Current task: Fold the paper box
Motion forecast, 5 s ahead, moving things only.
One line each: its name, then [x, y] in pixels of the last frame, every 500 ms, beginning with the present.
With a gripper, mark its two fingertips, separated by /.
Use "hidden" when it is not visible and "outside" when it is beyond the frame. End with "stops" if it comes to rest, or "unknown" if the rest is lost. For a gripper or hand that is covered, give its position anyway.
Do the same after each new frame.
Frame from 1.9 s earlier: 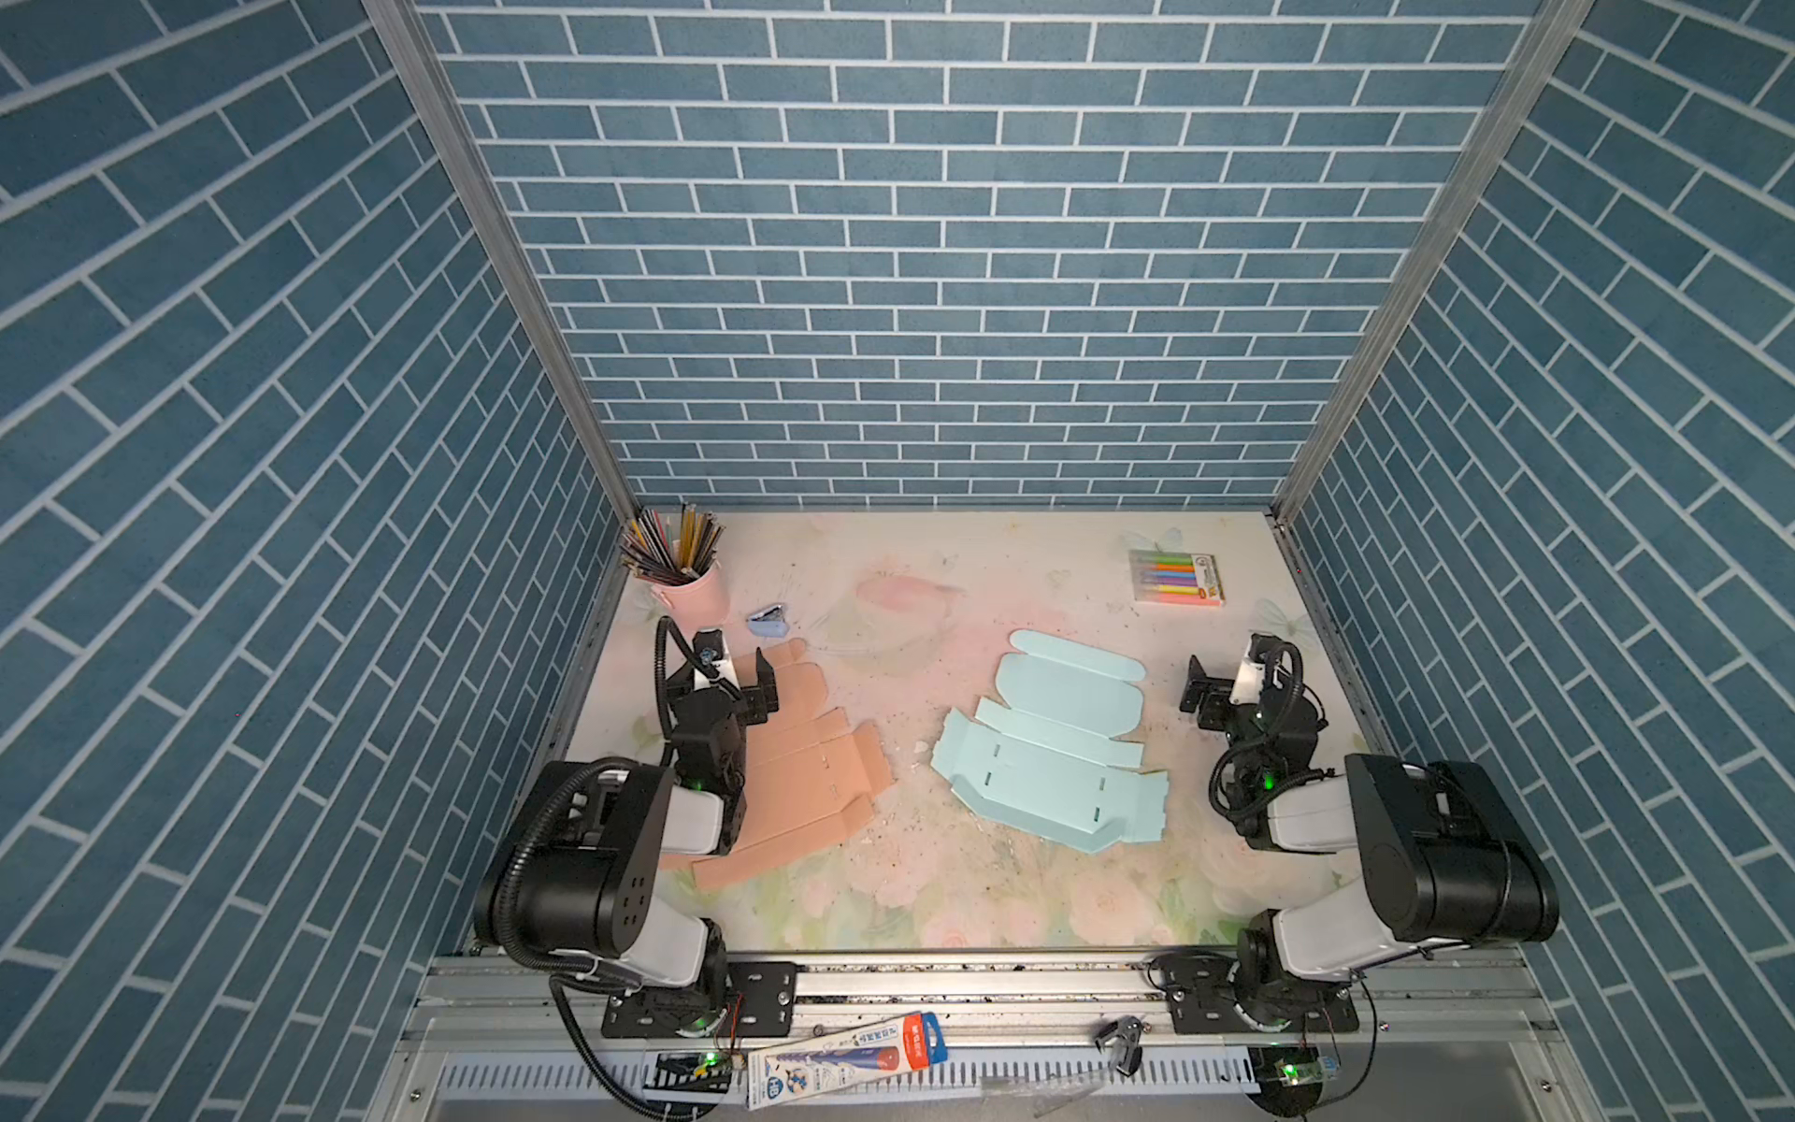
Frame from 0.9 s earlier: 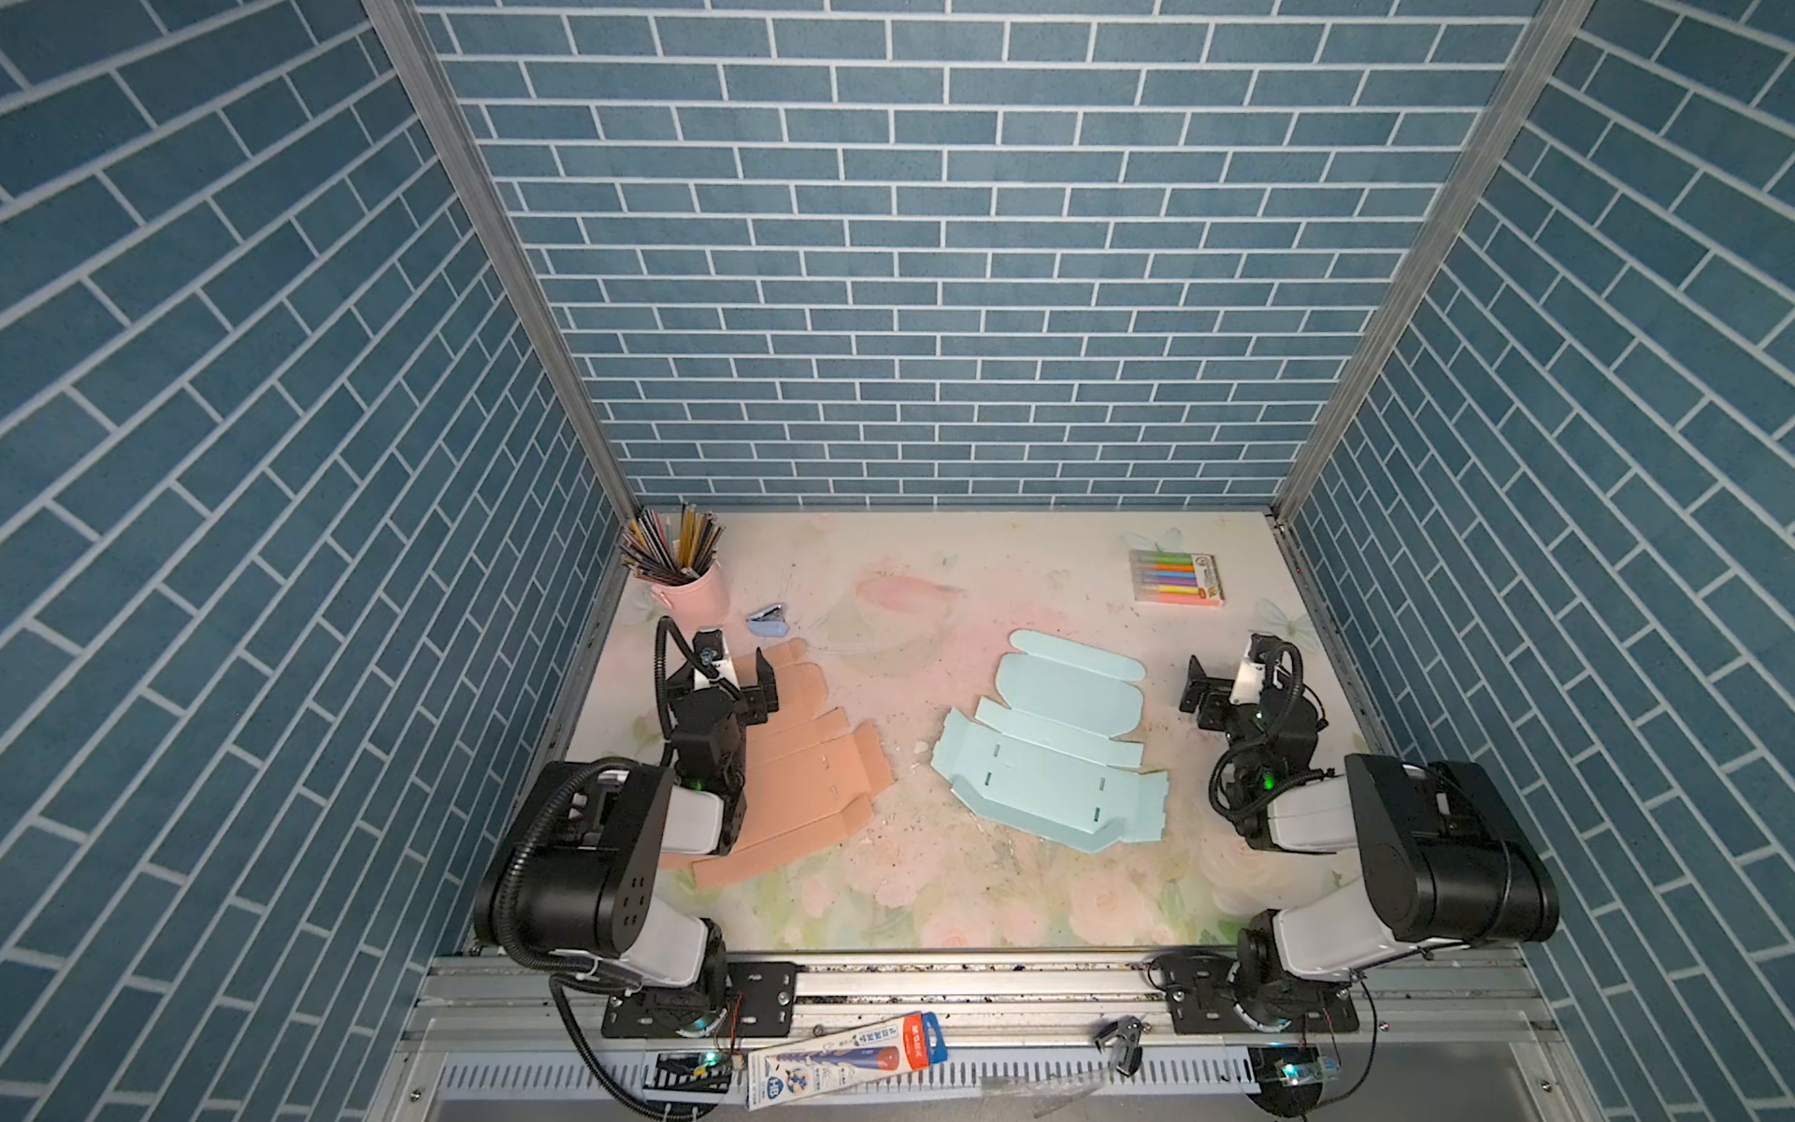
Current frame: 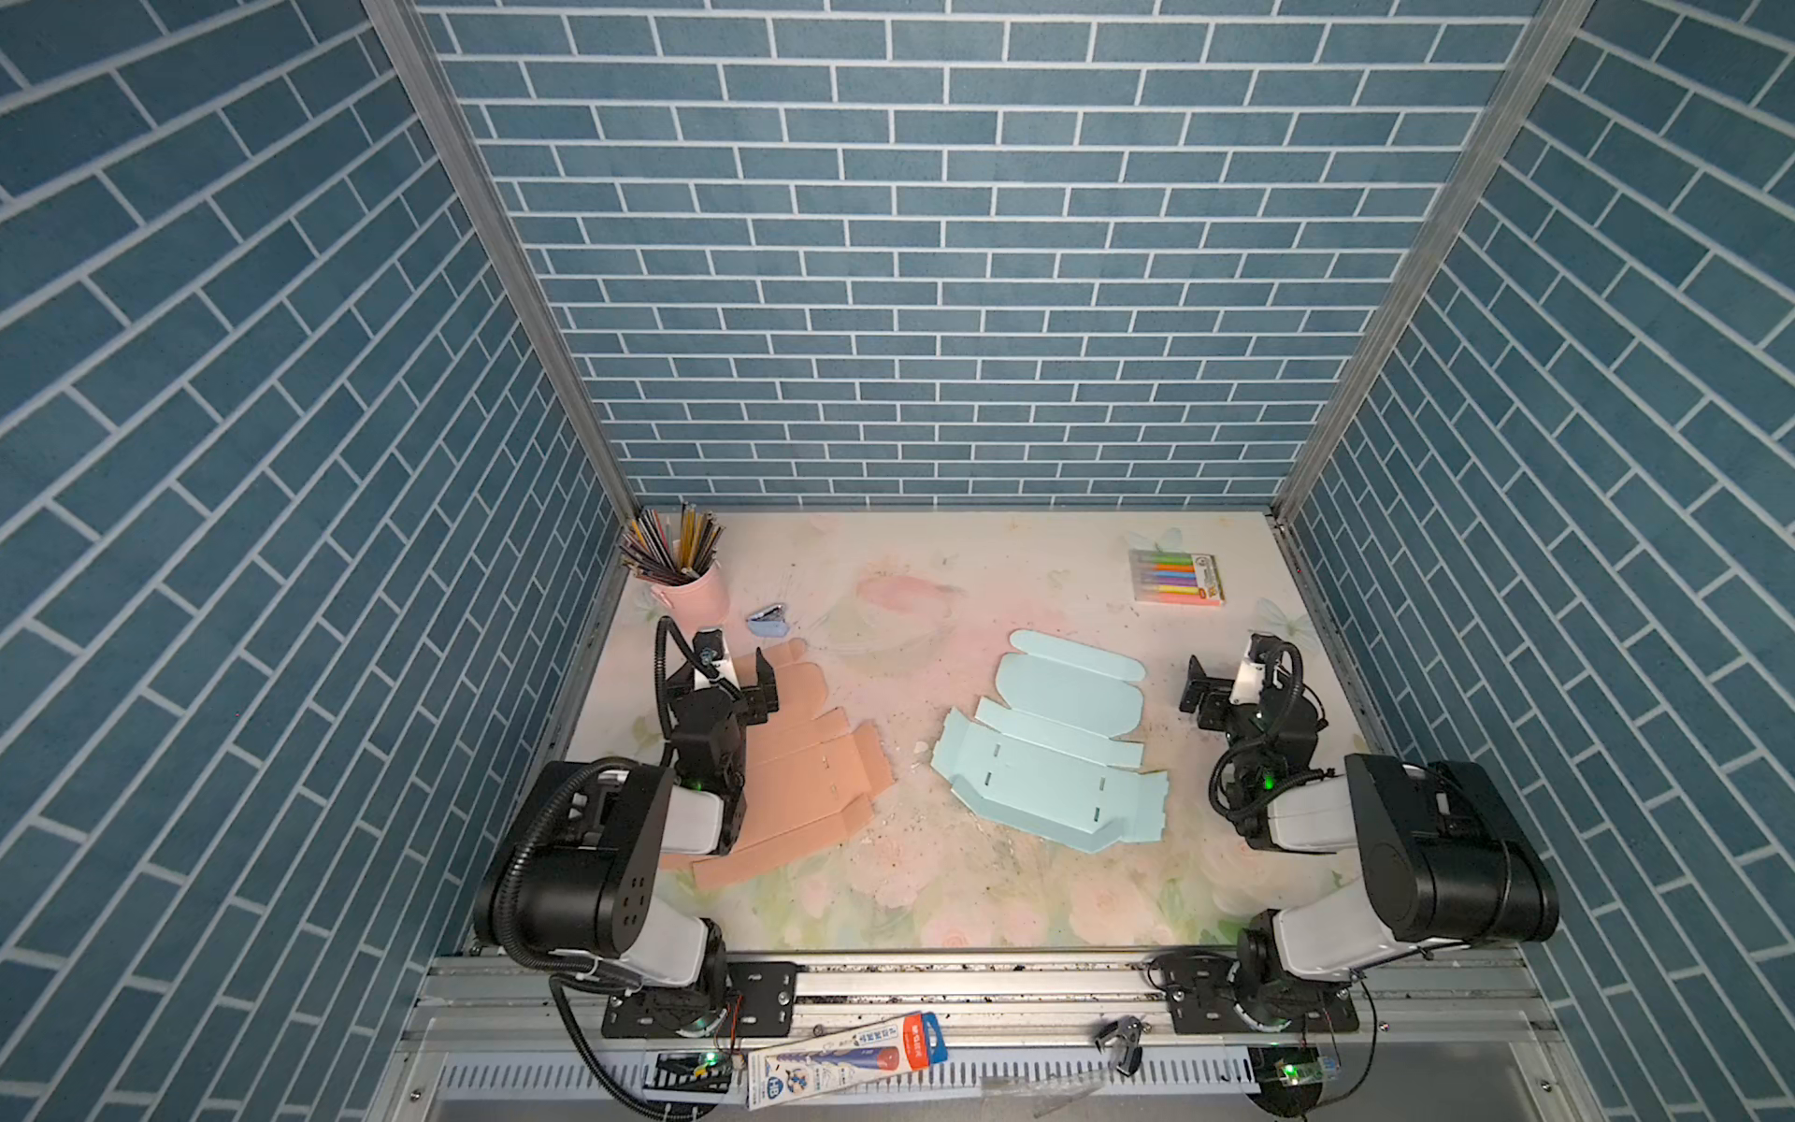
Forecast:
robot's left gripper: [695, 659]/[757, 652] [695, 659]/[757, 652] [695, 659]/[757, 652] [694, 643]/[759, 639] [719, 615]/[784, 608] [850, 650]/[907, 655] [925, 710]/[975, 719] [939, 725]/[970, 728] [946, 730]/[968, 732] [951, 737]/[961, 738] [954, 740]/[955, 740]
robot's right gripper: [1196, 660]/[1265, 668] [1196, 660]/[1265, 668] [1196, 661]/[1265, 668] [1201, 645]/[1271, 652] [1198, 596]/[1274, 608] [1120, 644]/[1180, 652] [1083, 725]/[1133, 727] [1065, 738]/[1112, 736] stops

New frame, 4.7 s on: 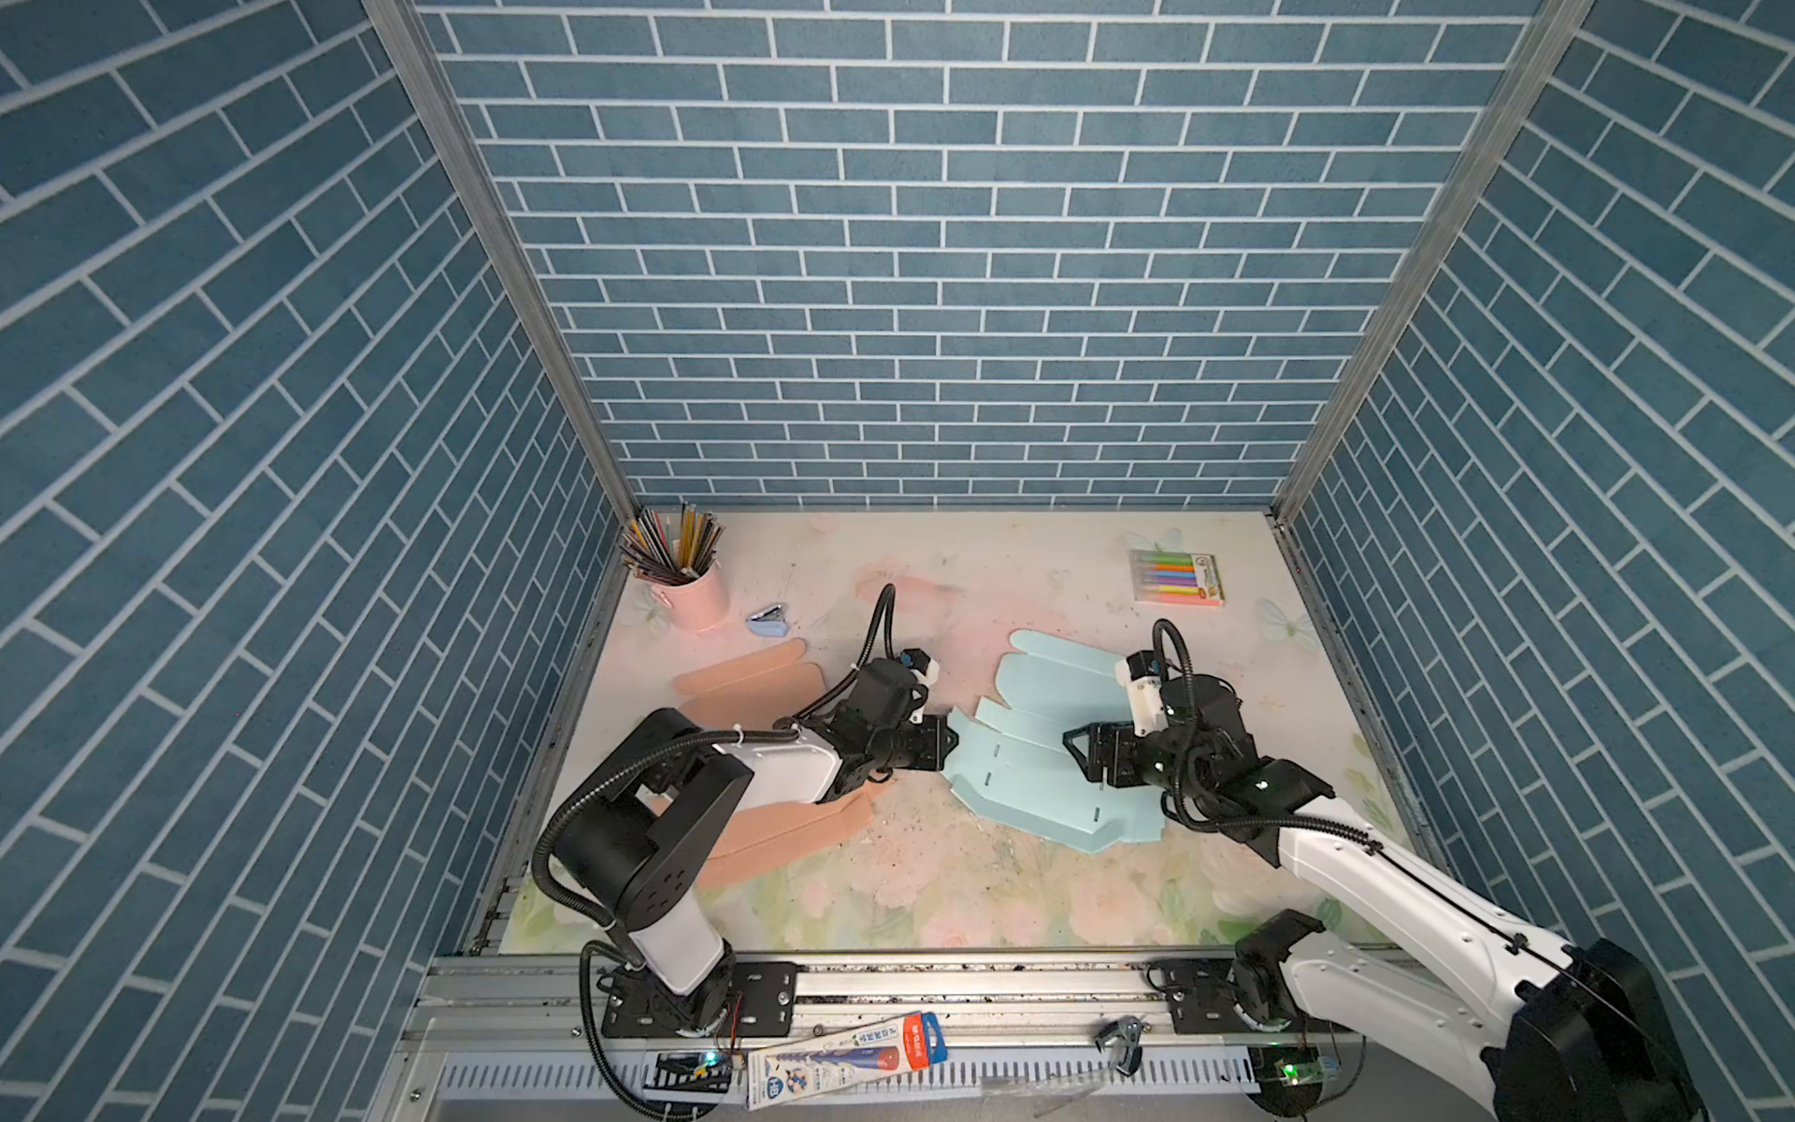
light blue paper box: [1052, 743] [1046, 732] [1044, 718] [1042, 704] [1042, 694] [1052, 701] [1048, 711] [1044, 717] [1033, 709] [1026, 695] [1023, 694]
robot's left gripper: [953, 740]/[958, 740] [949, 732]/[951, 732] [927, 711]/[928, 710] [953, 718]/[955, 717] [964, 724]/[965, 723] [974, 735]/[975, 734] [966, 754]/[971, 749] [947, 751]/[966, 742] [927, 749]/[958, 748] [920, 751]/[951, 754] [911, 752]/[945, 757]
robot's right gripper: [1065, 738]/[1110, 736] [1070, 728]/[1113, 726] [1067, 741]/[1106, 747] [1082, 773]/[1105, 796] [1092, 767]/[1109, 793] [1101, 767]/[1112, 786] [1114, 772]/[1119, 781] [1123, 775]/[1126, 780] [1125, 756]/[1126, 758] [1114, 720]/[1115, 721] [1104, 710]/[1124, 721]

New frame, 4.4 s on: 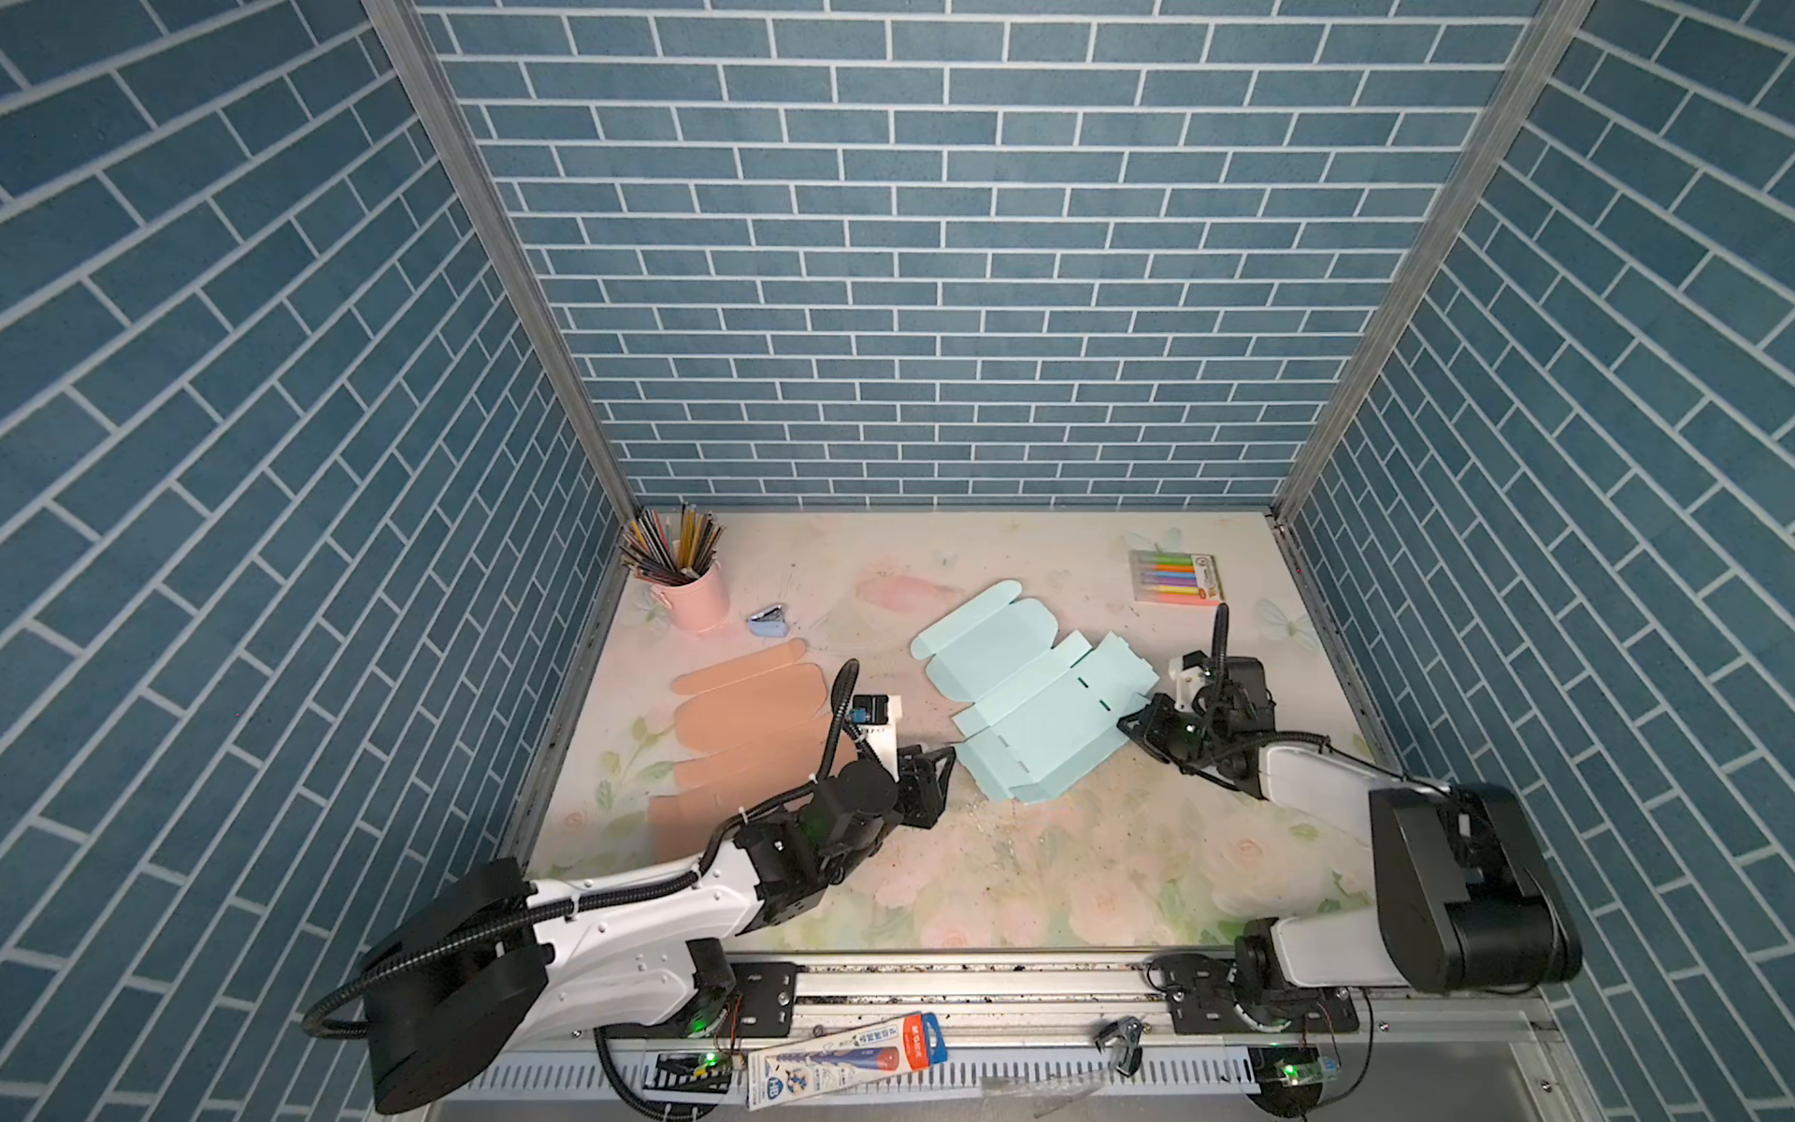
light blue paper box: [1027, 696] [1024, 695] [1021, 694] [1018, 693] [1017, 696] [1016, 699] [1019, 707] [1027, 721] [1029, 724] [1031, 718] [1038, 732]
robot's right gripper: [1120, 723]/[1121, 724] [1110, 716]/[1118, 720] [1086, 730]/[1117, 751] [1078, 741]/[1096, 759] [1082, 749]/[1085, 753] [1102, 712]/[1102, 712] [1115, 728]/[1115, 728] [1109, 729]/[1128, 735] [1107, 746]/[1119, 753] [1113, 738]/[1115, 738] [1129, 733]/[1130, 734]

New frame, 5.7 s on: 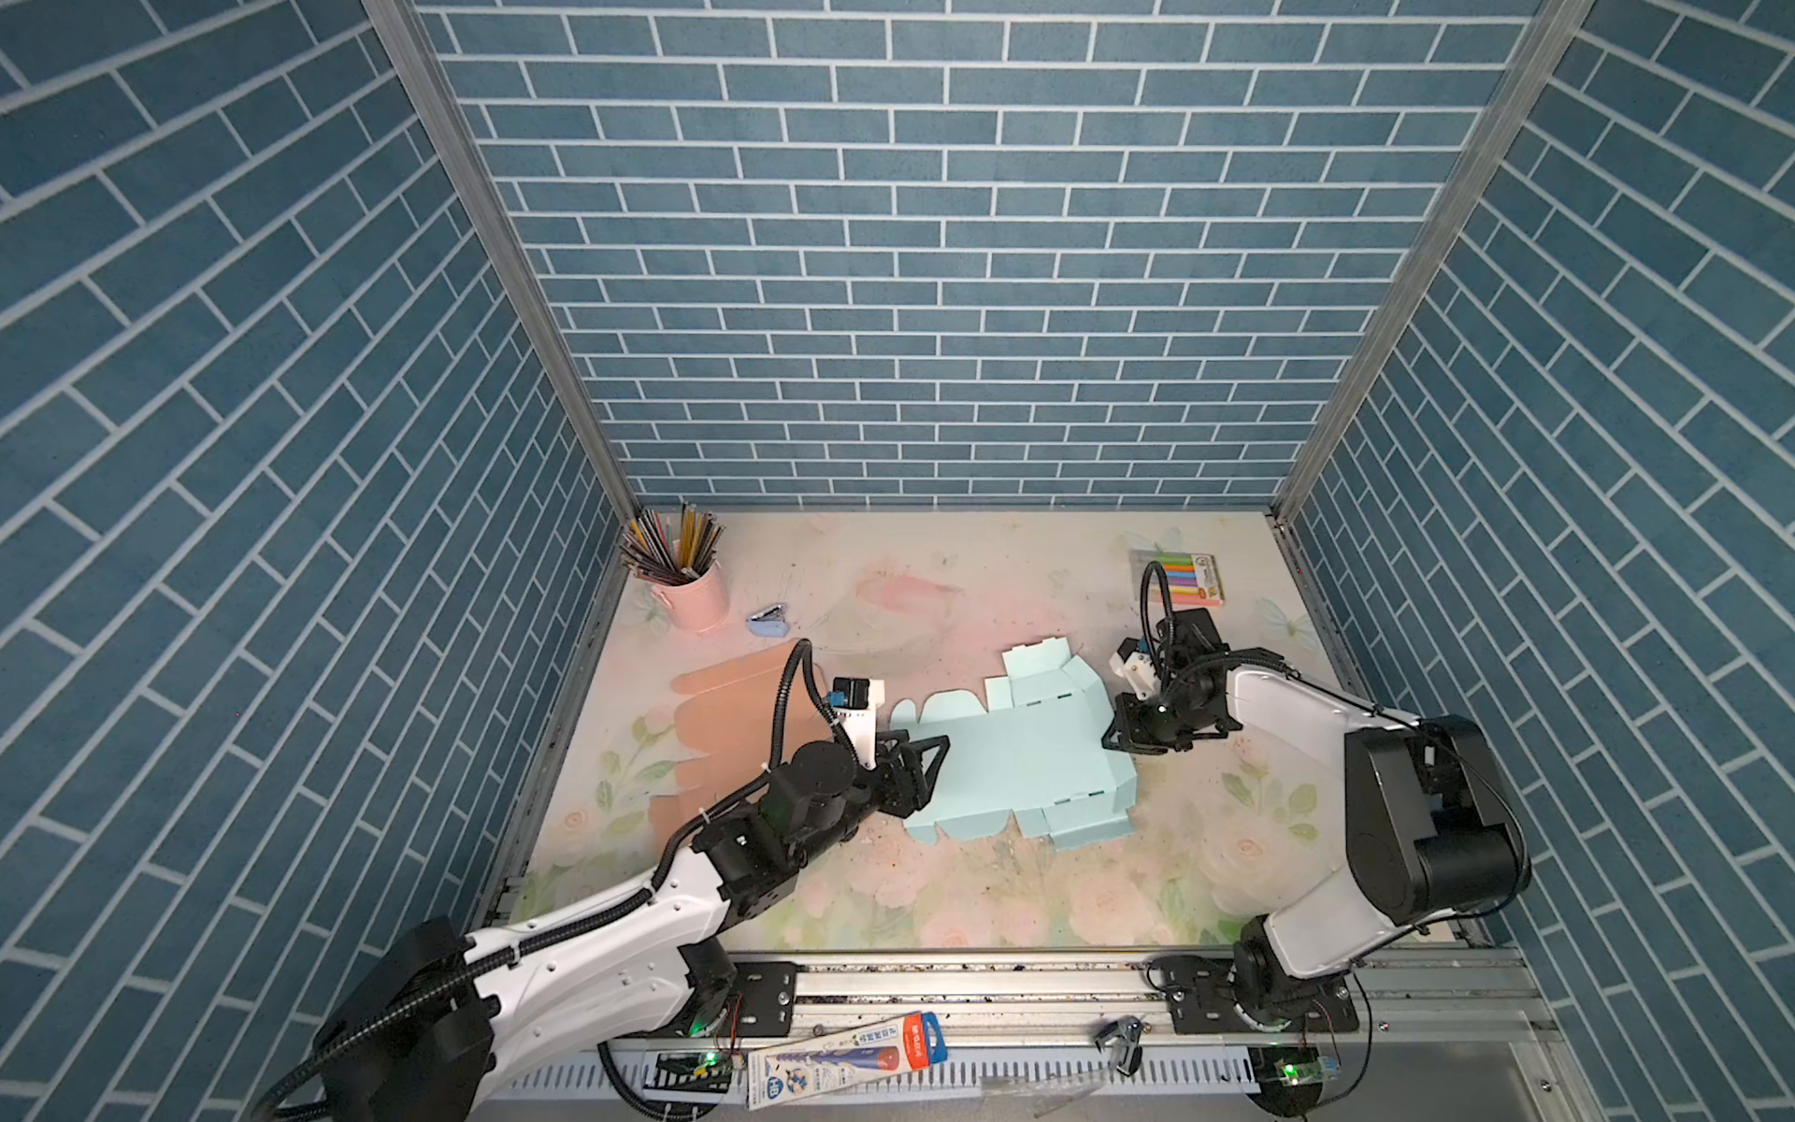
light blue paper box: [1027, 752] [1025, 750] [1022, 758] [1018, 771] [1012, 778] [1010, 780] [1012, 780] [1013, 782] [1016, 785] stops
robot's left gripper: [909, 734]/[947, 741] [909, 739]/[949, 746] [935, 731]/[959, 737] [991, 692]/[991, 693] [1018, 654]/[1018, 654] [1028, 647]/[1029, 647] [1028, 664]/[1029, 665] [1051, 683]/[1051, 683] [1054, 690]/[1054, 691] [996, 691]/[997, 691] [948, 685]/[949, 685]

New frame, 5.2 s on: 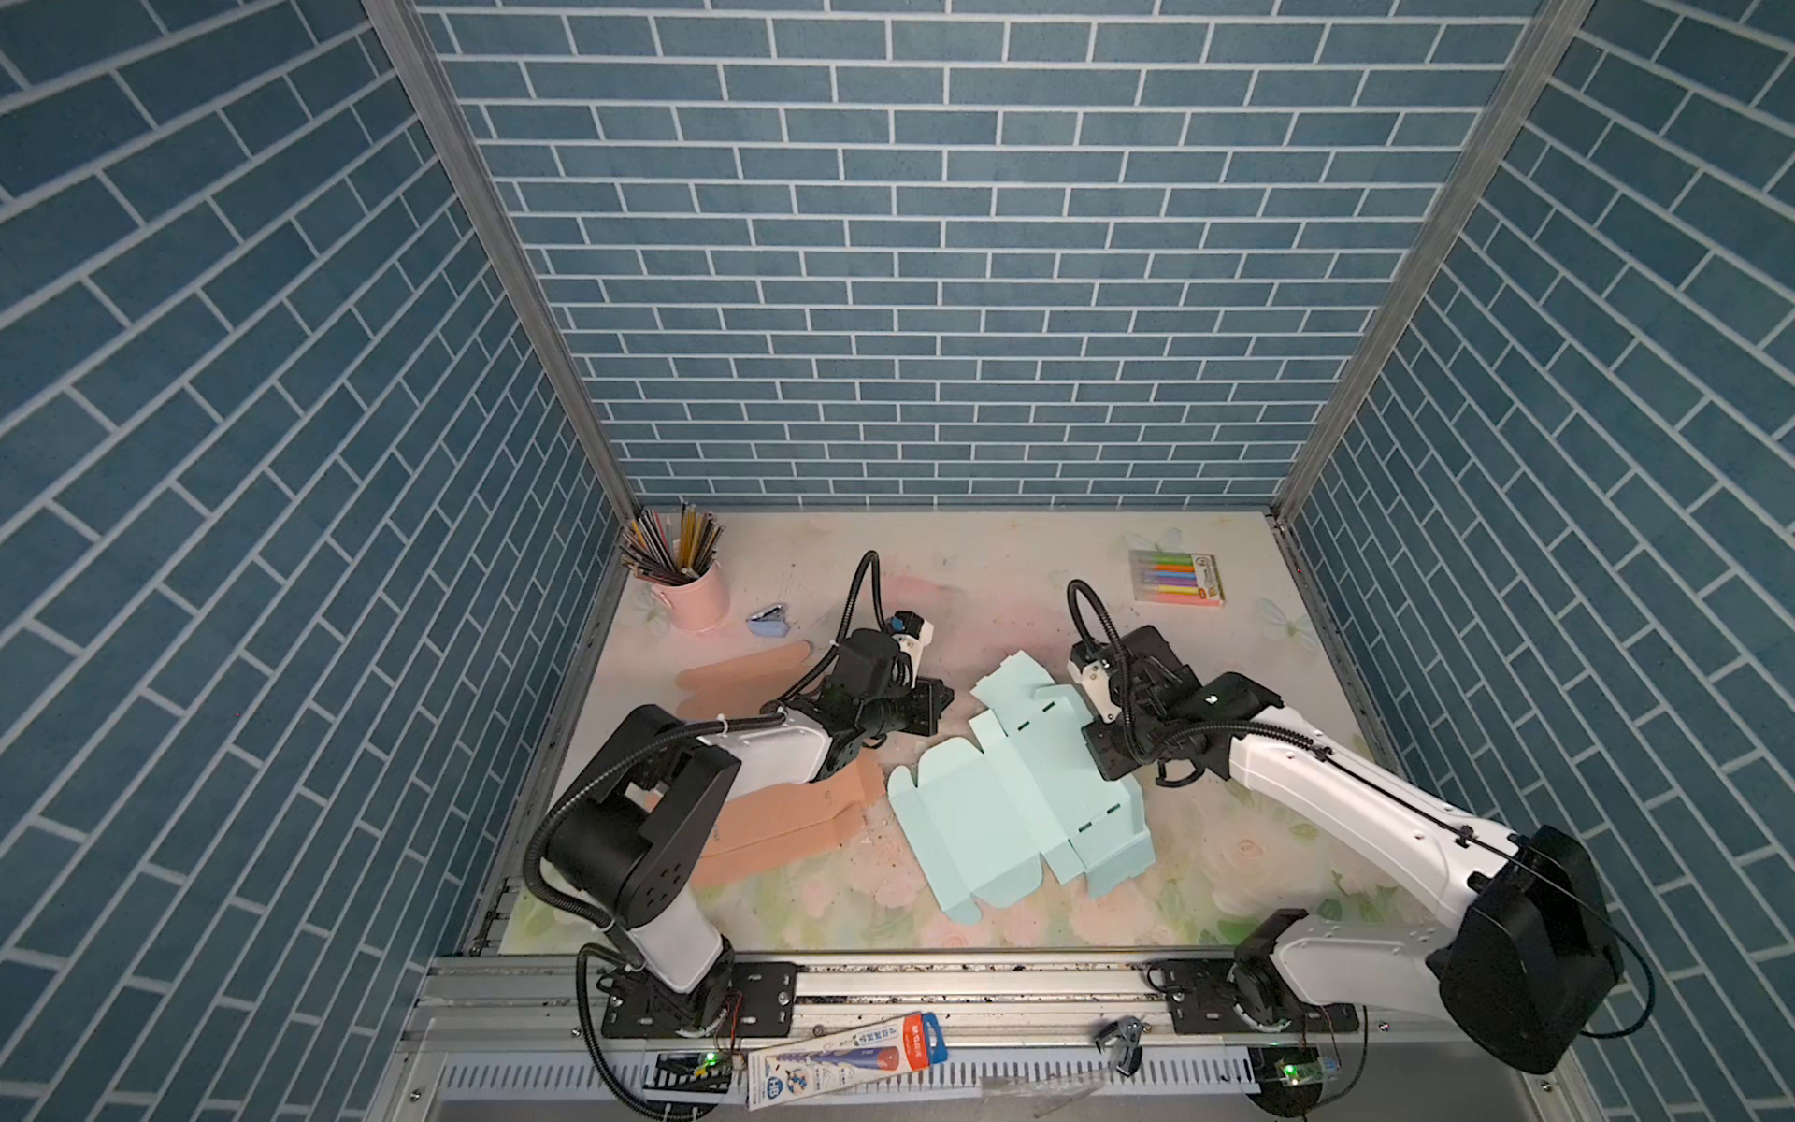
robot's left gripper: [953, 695]/[954, 695] [982, 709]/[983, 709] [997, 724]/[998, 724] [1009, 732]/[1009, 732] [995, 720]/[996, 720] [950, 673]/[951, 673] [912, 653]/[913, 653] [930, 656]/[931, 656] [948, 683]/[949, 683] [958, 709]/[958, 709] [960, 721]/[961, 721]
robot's right gripper: [1098, 740]/[1098, 739] [1096, 738]/[1097, 737] [1094, 739]/[1095, 738] [1079, 741]/[1081, 740] [1065, 735]/[1066, 734] [1059, 734]/[1060, 733] [1053, 728]/[1054, 727] stops

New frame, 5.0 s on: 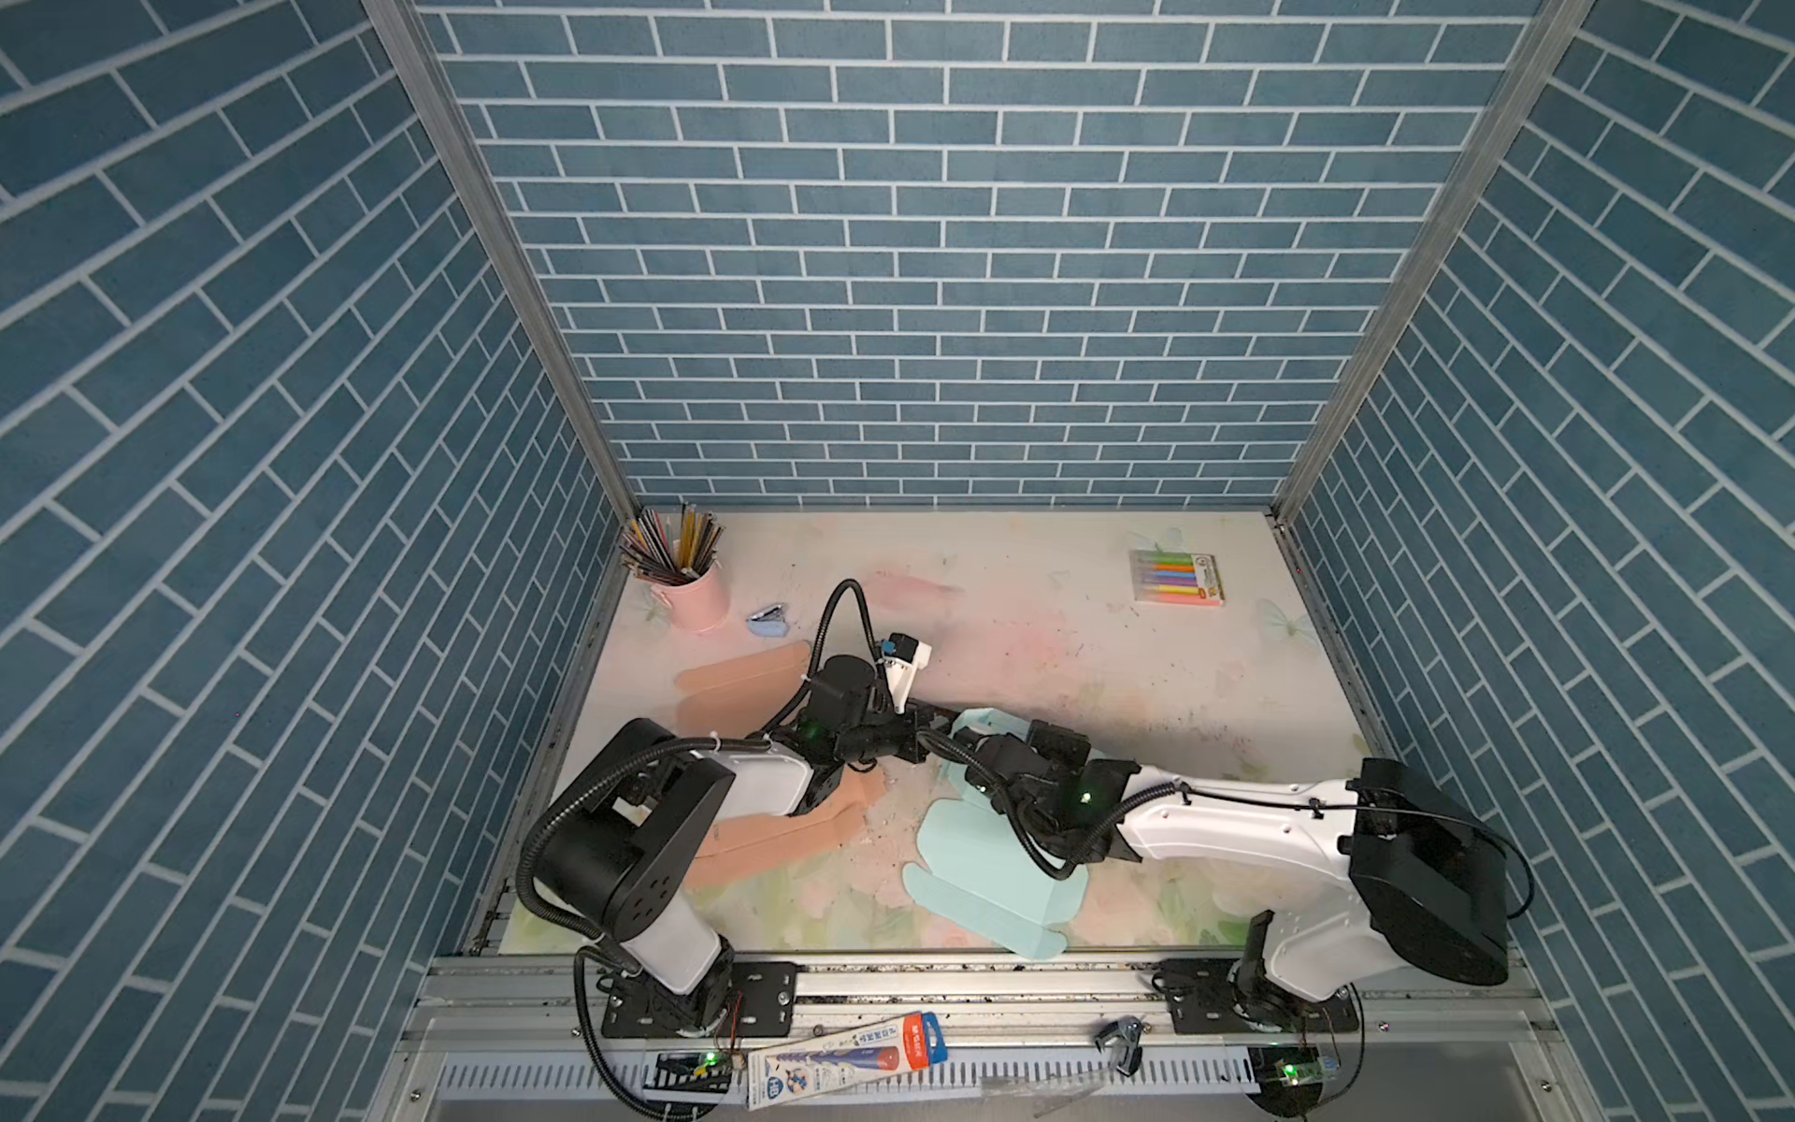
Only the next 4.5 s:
robot's left gripper: [961, 719]/[961, 720] [959, 743]/[960, 743] [955, 759]/[956, 759] [953, 761]/[964, 767] [946, 762]/[961, 773] [947, 767]/[964, 783] [948, 763]/[966, 780] [953, 759]/[970, 774] stops

